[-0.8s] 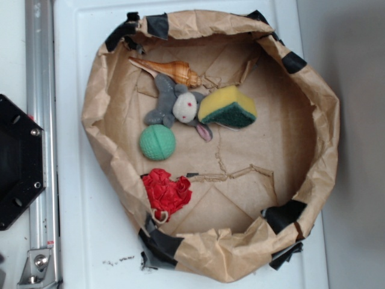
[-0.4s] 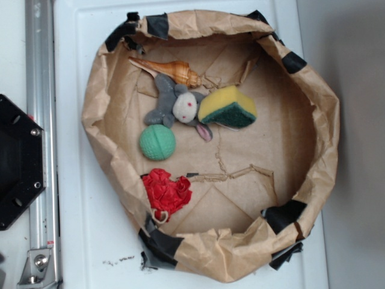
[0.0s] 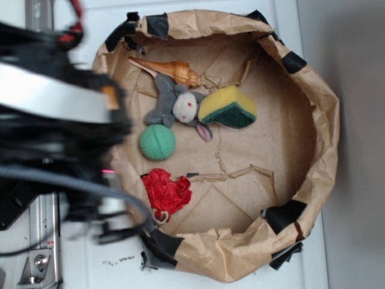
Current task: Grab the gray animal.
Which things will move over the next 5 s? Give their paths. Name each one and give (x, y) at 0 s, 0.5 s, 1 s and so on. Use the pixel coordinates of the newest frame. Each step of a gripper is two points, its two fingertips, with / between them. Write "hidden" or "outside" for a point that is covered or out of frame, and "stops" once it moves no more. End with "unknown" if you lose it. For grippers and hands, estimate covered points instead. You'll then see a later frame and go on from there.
gray plush bunny: (176, 107) hidden hidden (190, 111) (188, 114) (172, 122) (170, 122) stops
yellow and green sponge: (228, 107) (228, 107) (232, 117) (255, 125) (262, 126) (258, 128) hidden hidden (258, 128) stops
green ball: (157, 142) (157, 142) (158, 142) (162, 140) (162, 139) (152, 143) (148, 144) (143, 144) stops
orange spiral seashell: (171, 71) hidden hidden hidden hidden (214, 59) hidden hidden hidden hidden hidden
black robot gripper: (90, 172)/(90, 96) (165, 142)/(168, 84) (184, 129)/(181, 81) (204, 126)/(196, 81) (212, 123)/(208, 90) (203, 132)/(206, 98) (223, 144)/(227, 90) (243, 157)/(248, 83) (214, 133)/(219, 73) (187, 123)/(196, 74) (178, 126)/(189, 78)

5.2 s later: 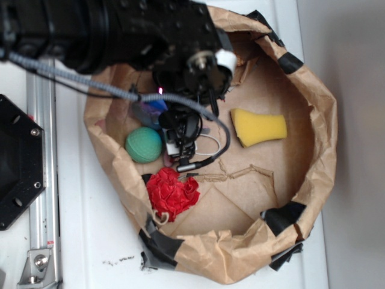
gray plush bunny: (167, 122) (168, 120) (168, 119) (168, 119) (168, 119) (168, 119) (168, 119) (167, 123) (162, 122) (157, 122) (153, 122)
green ball: (144, 144) (146, 145) (146, 145) (147, 147) (148, 148) (148, 149) (148, 149) (146, 152) (141, 151) (136, 151) (134, 151)
black robot gripper: (179, 125)/(188, 78) (179, 124)/(184, 86) (178, 119)/(181, 96) (198, 130)/(202, 96) (218, 140)/(223, 96) (216, 149)/(233, 83) (183, 123)/(208, 75) (176, 141)/(200, 97) (169, 140)/(190, 100) (162, 139)/(180, 103) (158, 138)/(174, 105)

